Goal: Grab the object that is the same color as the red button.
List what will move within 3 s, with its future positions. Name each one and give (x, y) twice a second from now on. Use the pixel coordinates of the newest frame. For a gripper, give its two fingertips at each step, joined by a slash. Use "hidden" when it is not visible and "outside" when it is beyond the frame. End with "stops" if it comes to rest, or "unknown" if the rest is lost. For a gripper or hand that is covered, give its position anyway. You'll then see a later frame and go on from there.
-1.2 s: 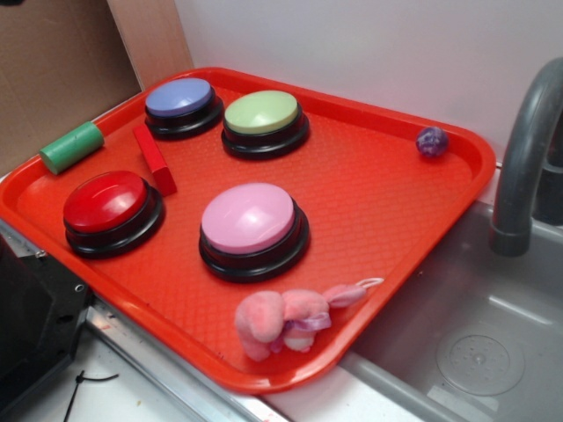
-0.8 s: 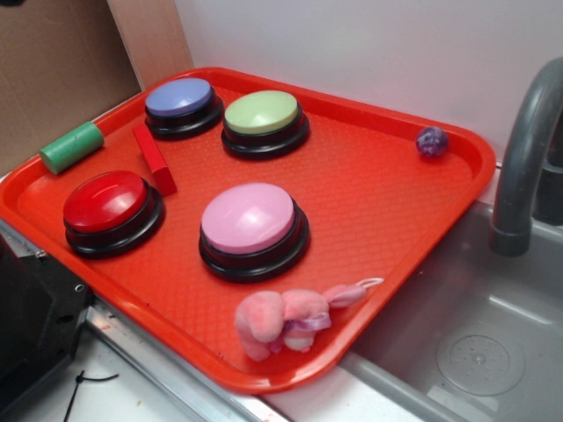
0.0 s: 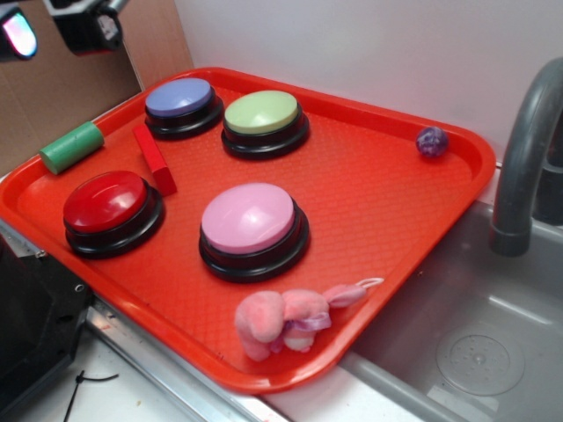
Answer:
red rectangular block: (155, 159) (155, 159) (155, 159) (155, 159) (137, 118) (115, 66) (102, 34)
black robot gripper: (26, 58)/(79, 53) (64, 111)/(125, 93) (95, 139)/(147, 124) (126, 167)/(170, 154) (121, 125)/(162, 117) (107, 67)/(146, 64) (99, 32)/(137, 32)

